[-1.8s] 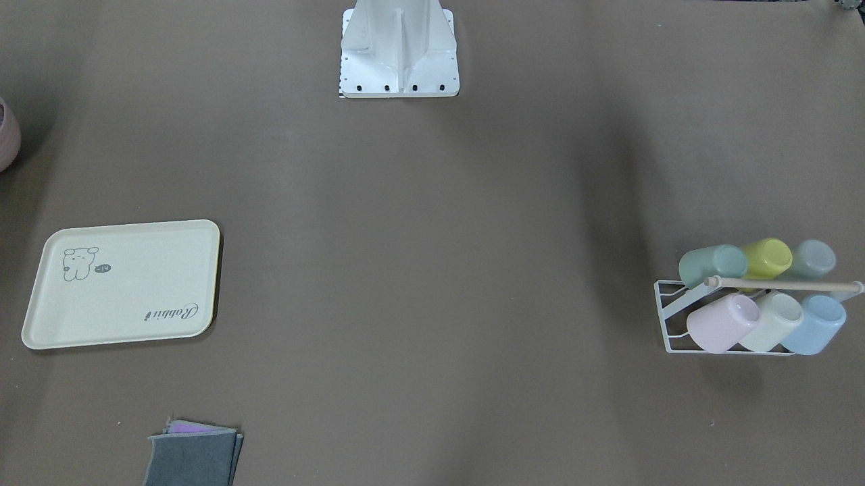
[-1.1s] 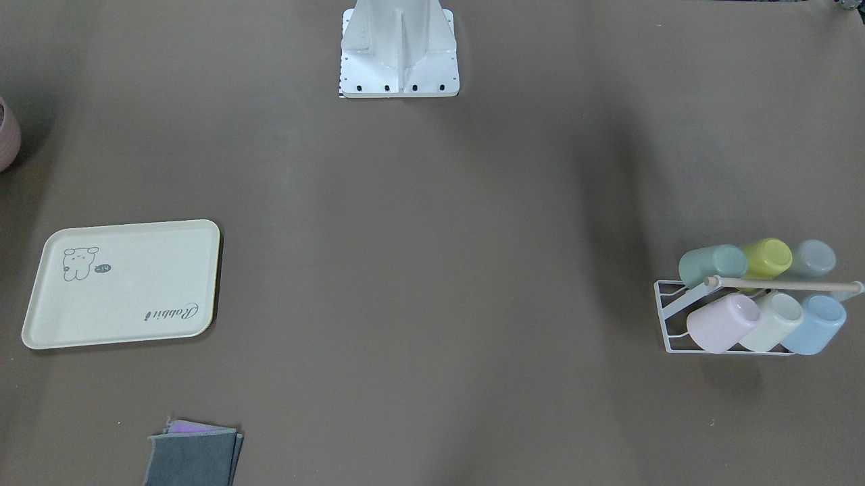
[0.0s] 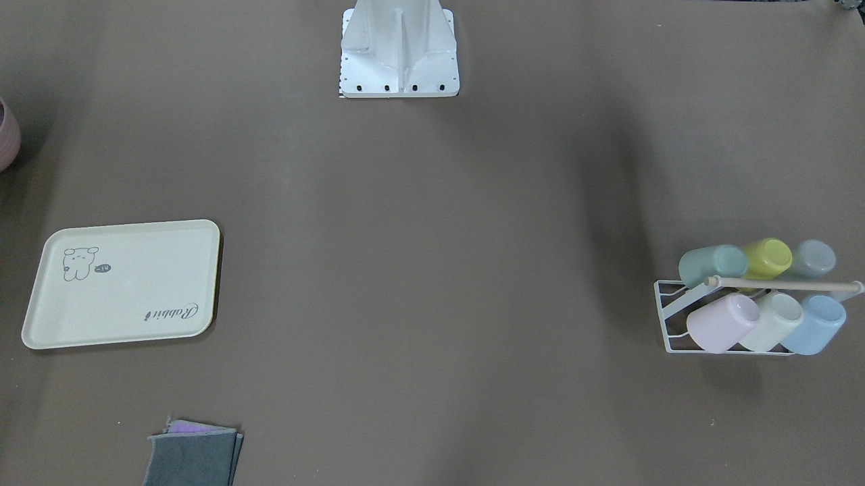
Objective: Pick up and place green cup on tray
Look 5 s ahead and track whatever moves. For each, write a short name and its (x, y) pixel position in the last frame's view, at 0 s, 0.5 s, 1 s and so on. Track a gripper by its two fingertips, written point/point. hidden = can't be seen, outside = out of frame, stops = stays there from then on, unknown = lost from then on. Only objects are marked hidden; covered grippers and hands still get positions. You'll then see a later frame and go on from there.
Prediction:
robot's left gripper: outside outside outside outside/(822, 209) (815, 232)/(754, 215) (751, 219)/(690, 196) (682, 213)/(632, 189) (695, 230)/(665, 201) (694, 223)/(680, 192) (680, 211)/(680, 181) (692, 214)/(697, 183)
robot's right gripper: outside outside outside outside (23, 293)/outside (41, 281)/(1, 284) (44, 273)/(13, 277) (48, 276)/(25, 279) (47, 276)/(31, 279) (45, 277)/(35, 278) (40, 277)/(38, 277)

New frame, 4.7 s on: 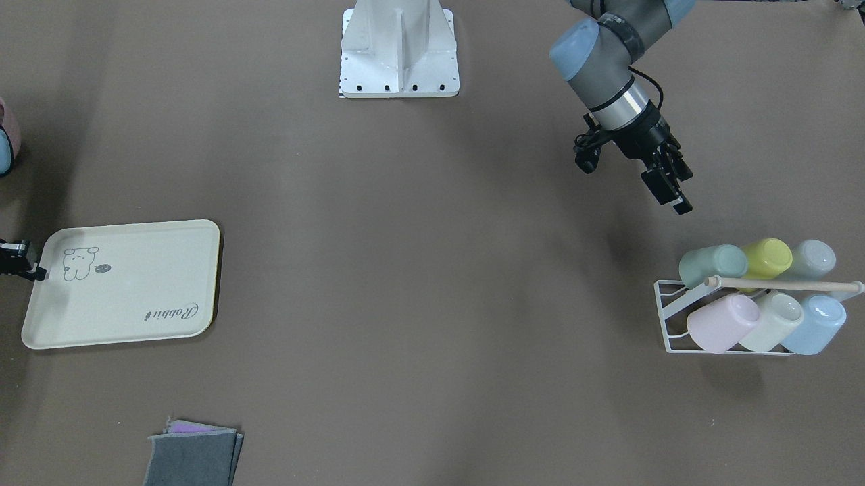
white rabbit tray: (123, 283) (132, 289) (142, 294) (179, 305) (242, 320) (304, 336) (347, 304) (385, 260) (410, 229) stops
robot's left gripper: (686, 210)/(687, 180) (692, 216)/(699, 185) (679, 223)/(698, 193) (674, 230)/(698, 202) (677, 238)/(701, 210) (674, 242)/(698, 216) (673, 244)/(697, 218) (672, 249)/(697, 224) (673, 251)/(697, 227) (674, 255)/(699, 231) (676, 262)/(701, 238)
robot's right gripper: (44, 277)/(36, 278) (41, 277)/(39, 277) (47, 283)/(45, 284) (73, 305)/(71, 305) (124, 321)/(121, 322) (203, 324)/(201, 325) (300, 296)/(297, 296) (328, 249)/(326, 249) (325, 218)/(323, 218) (324, 222)/(322, 223) (322, 228)/(320, 229)

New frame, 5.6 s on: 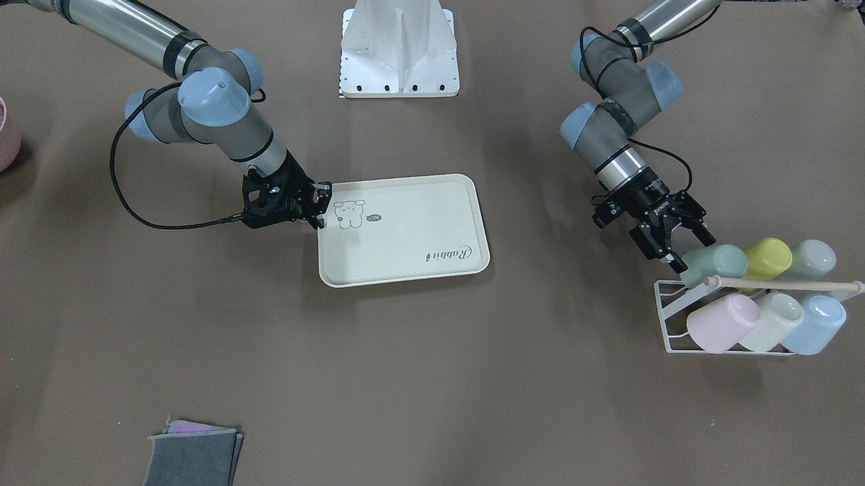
green cup: (712, 266) (713, 266) (713, 266) (714, 266) (714, 266) (715, 266) (715, 265) (715, 264) (715, 263) (719, 256) (725, 247)
robot's left gripper: (685, 270)/(711, 245) (692, 274)/(718, 248) (699, 277)/(723, 251) (702, 279)/(726, 253) (702, 280)/(726, 256) (704, 281)/(726, 258) (707, 281)/(726, 262) (704, 278)/(724, 260) (705, 277)/(726, 258) (709, 269)/(730, 250) (718, 259)/(739, 241)
robot's right gripper: (322, 229)/(320, 230) (326, 230)/(316, 232) (323, 235)/(280, 245) (210, 273)/(161, 279) (36, 286)/outside outside outside outside stops

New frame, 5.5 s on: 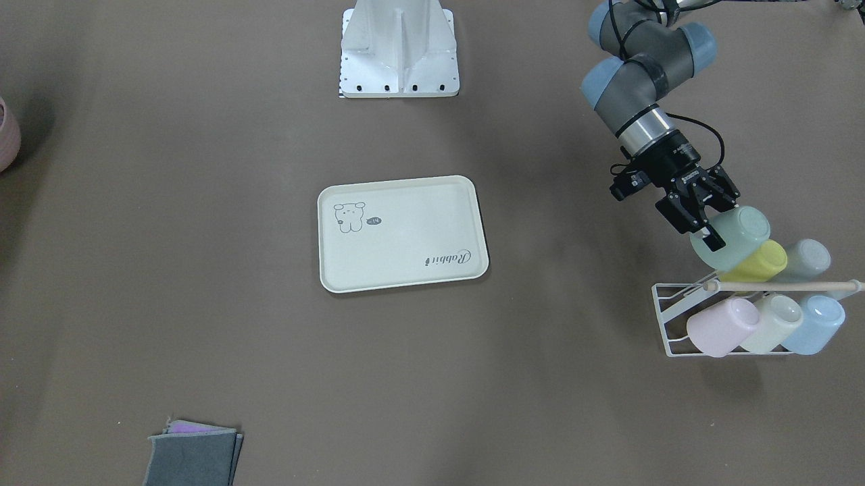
green cup: (730, 238) (761, 231) (792, 224) (779, 229) (705, 240) (602, 244) (529, 241) (455, 238) (399, 231) (384, 218) (387, 214)
robot's left gripper: (722, 248)/(744, 231) (770, 229)/(789, 213) (805, 223)/(804, 218) (809, 228)/(778, 232) (732, 238)/(688, 242) (623, 249)/(578, 248) (531, 291)/(488, 285) (462, 275)/(423, 258) (407, 239)/(375, 215) (400, 235)/(372, 212) (401, 230)/(374, 207)

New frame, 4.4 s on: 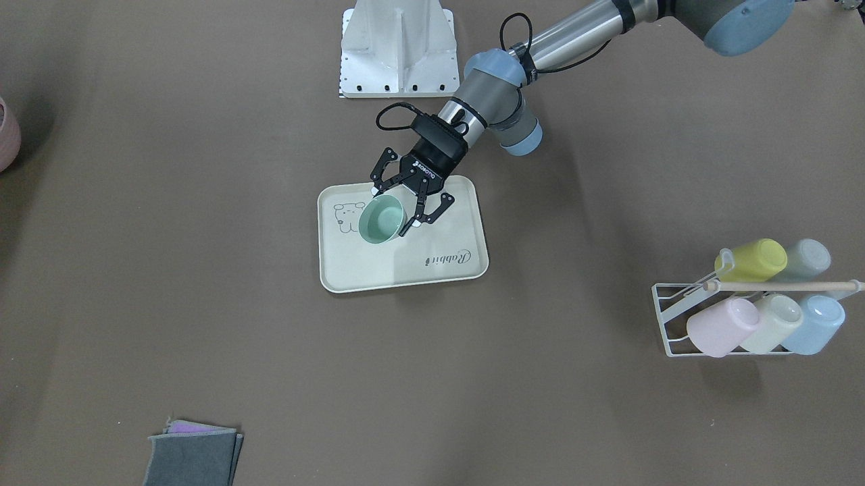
robot's left gripper: (398, 234)/(370, 211) (400, 231)/(373, 208) (402, 233)/(376, 211) (401, 239)/(376, 218) (400, 240)/(375, 220) (398, 236)/(373, 215) (398, 233)/(372, 209) (405, 232)/(371, 201) (400, 223)/(366, 190) (403, 220)/(358, 184) (471, 245)/(408, 210)

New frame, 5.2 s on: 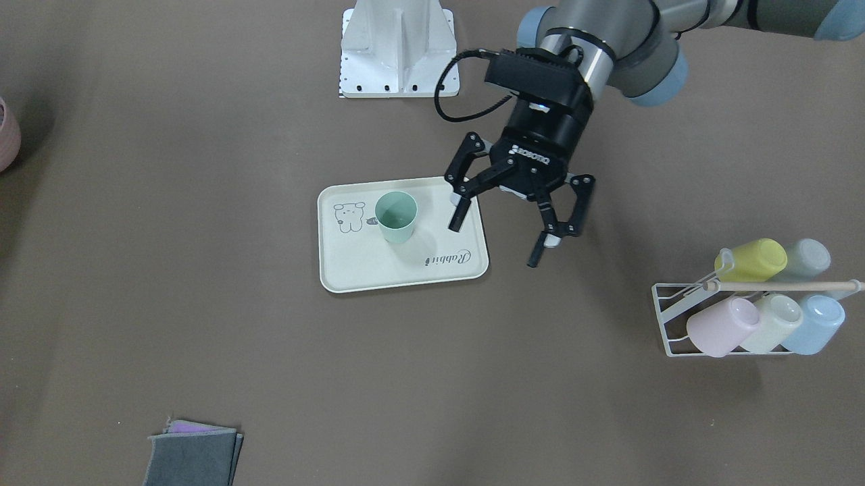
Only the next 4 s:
robot's left gripper: (537, 267)/(465, 235) (703, 289)/(620, 264) (835, 246)/(756, 231) outside/(837, 181) outside/(862, 180) outside outside stops

